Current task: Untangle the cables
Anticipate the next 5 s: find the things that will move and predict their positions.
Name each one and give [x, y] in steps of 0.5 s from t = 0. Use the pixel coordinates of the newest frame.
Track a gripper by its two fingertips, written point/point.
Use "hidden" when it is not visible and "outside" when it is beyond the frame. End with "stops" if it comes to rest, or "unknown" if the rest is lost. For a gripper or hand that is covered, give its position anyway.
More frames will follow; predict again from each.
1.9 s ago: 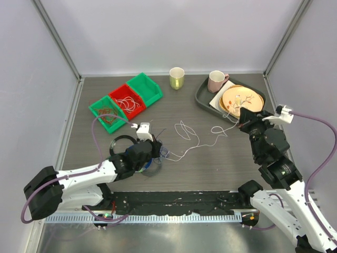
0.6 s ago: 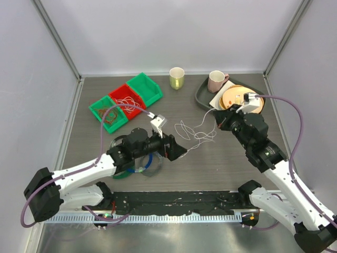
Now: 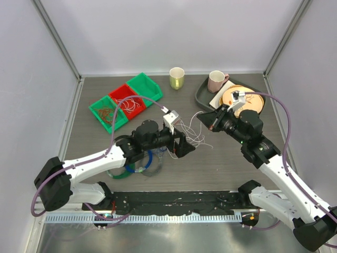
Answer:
long white cable: [193, 134] [189, 136] [187, 137] [171, 127] [157, 121] [157, 122] [149, 116] [144, 106] [152, 101] [154, 102] [156, 103]
short white cable: [185, 137] [185, 137] [185, 137] [185, 136] [184, 136] [184, 137] [191, 137] [201, 133] [194, 135] stops
robot's left gripper: [184, 135]/[195, 147] [181, 132]/[194, 144] [192, 143]/[194, 144] [173, 131]/[173, 131] [164, 126]/[164, 126] [164, 127]/[165, 127] [154, 120]/[155, 120] [149, 103]/[150, 104] [165, 104]/[166, 105] [168, 108]/[169, 108] [160, 107]/[161, 107]
robot's right gripper: [199, 115]/[199, 115] [197, 117]/[197, 117] [197, 116]/[197, 116] [198, 117]/[206, 116] [190, 138]/[200, 139] [187, 145]/[188, 145] [207, 135]/[207, 135] [202, 136]/[209, 137] [176, 148]/[184, 141] [166, 152]/[172, 145] [178, 139]/[179, 139]

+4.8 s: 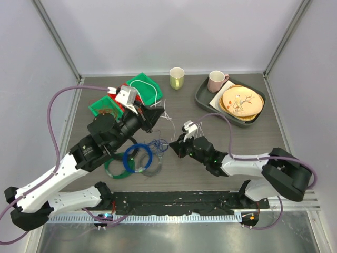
long white cable: [154, 103] [160, 103] [152, 106] [134, 90] [130, 84] [126, 83] [128, 82] [128, 74] [127, 78] [124, 94] [128, 98]
thin blue cable: [158, 146] [173, 145] stops
thin blue cable: [160, 145] [176, 146] stops
robot's left gripper: [163, 108]/[164, 108] [161, 106]/[161, 106] [156, 96]/[157, 96] [132, 67]/[133, 67] [125, 53]/[125, 52] [125, 57]/[126, 57] [128, 58]/[129, 58] [129, 49]/[130, 49] [132, 54]/[133, 53] [121, 76]/[122, 76] [125, 85]/[126, 85]
robot's right gripper: [170, 144]/[171, 143] [183, 139]/[183, 138] [172, 150]/[183, 142] [180, 142]/[195, 135] [185, 139]/[201, 133] stops

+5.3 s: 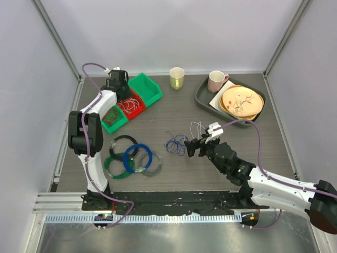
thin blue cable: [174, 144] [174, 144] [174, 144] [174, 144] [174, 144] [166, 133] [161, 133] [159, 142] [156, 139] [156, 139] [146, 140]
thin blue cable: [178, 145] [178, 145] [178, 145] [178, 145] [177, 145] [168, 134] [163, 134] [162, 143] [168, 138] [183, 135] [160, 140]
robot's left gripper: [129, 96]/[130, 96] [127, 100]/[136, 95] [124, 95]/[139, 87] [139, 124]/[156, 122] [133, 143]/[150, 141] [131, 142]/[147, 141] [144, 144]/[156, 149] [143, 142]/[153, 145] [154, 143]/[154, 143] [139, 139]/[139, 139] [123, 138]/[123, 138]
robot's right gripper: [185, 141]/[202, 134] [185, 142]/[201, 135] [184, 143]/[200, 136] [181, 143]/[197, 136] [172, 148]/[186, 142] [172, 138]/[172, 138] [169, 132]/[170, 132] [164, 142]/[164, 142] [163, 140]/[163, 140] [194, 134]/[194, 134] [228, 138]/[229, 139]

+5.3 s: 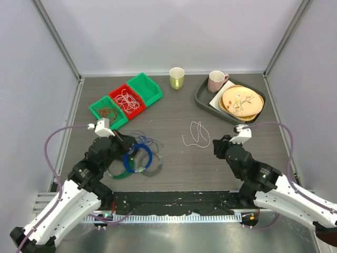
thin blue cable: [140, 140] [165, 132] [172, 136] [174, 143] [175, 145] [175, 146] [171, 145] [151, 137] [139, 139] [160, 133] [163, 101]
thin blue cable: [147, 142] [175, 137] [179, 145] [178, 155] [180, 157] [179, 157] [179, 154] [190, 136] [241, 111] [224, 122] [215, 135]
robot's left gripper: [133, 138]/[134, 137] [162, 125]/[162, 125] [164, 129]/[164, 129] [167, 134]/[168, 134] [167, 139]/[167, 139] [167, 139]/[167, 139] [168, 139]/[168, 139] [134, 134]/[135, 134] [122, 137]/[123, 137] [148, 129]/[148, 129] [150, 94]/[150, 94]
robot's right gripper: [213, 141]/[217, 141] [184, 145]/[194, 140] [193, 142]/[208, 135] [186, 146]/[202, 139] [186, 148]/[202, 142] [183, 156]/[198, 150] [186, 153]/[188, 153] [227, 123]/[228, 123] [256, 124]/[257, 124] [233, 121]/[233, 121] [220, 136]/[220, 136]

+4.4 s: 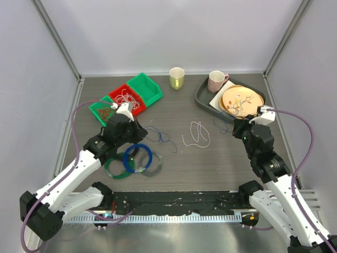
thin blue cable: [159, 137] [163, 105] [151, 90] [146, 89] [145, 91] [145, 91] [145, 91] hidden hidden hidden [145, 91]
thin blue cable: [225, 120] [216, 134] [216, 136] [216, 137] [216, 137] [206, 140] [201, 145] [191, 134] [180, 121] [166, 106] [147, 88]
robot's left gripper: [146, 132]/[146, 131] [151, 99]/[151, 99] [139, 76]/[140, 76] [134, 80]/[136, 79] [136, 85]/[154, 84] [177, 127]/[189, 133] [187, 140]/[198, 140] [195, 142]/[201, 139] [194, 137]/[194, 137] [155, 98]/[156, 98] [137, 74]/[138, 73]
robot's right gripper: [236, 120]/[236, 120] [220, 136]/[221, 136] [221, 136]/[221, 136] [222, 137]/[223, 137] [222, 137]/[222, 137] [213, 138]/[213, 138] [205, 141]/[206, 140] [205, 141]/[205, 140] [204, 141]/[207, 140] [204, 140]/[215, 141] [210, 137]/[222, 139]

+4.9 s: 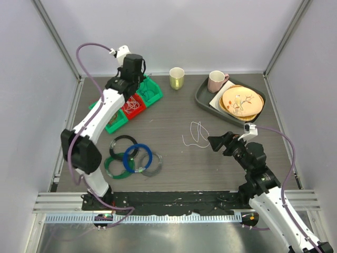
short white cable: [197, 135] [197, 135] [197, 135] [197, 135] [197, 135] [196, 135] [194, 135] [189, 133] [179, 141] [171, 155] [173, 158]
robot's left gripper: [137, 75]/[138, 75] [136, 73]/[136, 73] [139, 79]/[139, 79] [135, 83]/[147, 77] [133, 86]/[151, 78] [126, 141]/[142, 135] [124, 139]/[140, 133] [131, 141]/[146, 136] [145, 141]/[157, 141] [153, 142]/[163, 144] [160, 149]/[166, 153]
robot's right gripper: [209, 137]/[221, 139] [211, 136]/[224, 139] [211, 136]/[224, 140] [210, 137]/[224, 140] [206, 142]/[220, 145] [197, 143]/[212, 146] [200, 140]/[209, 142] [203, 136]/[204, 136] [187, 135]/[187, 135] [180, 146]/[180, 145] [179, 147]/[179, 147]

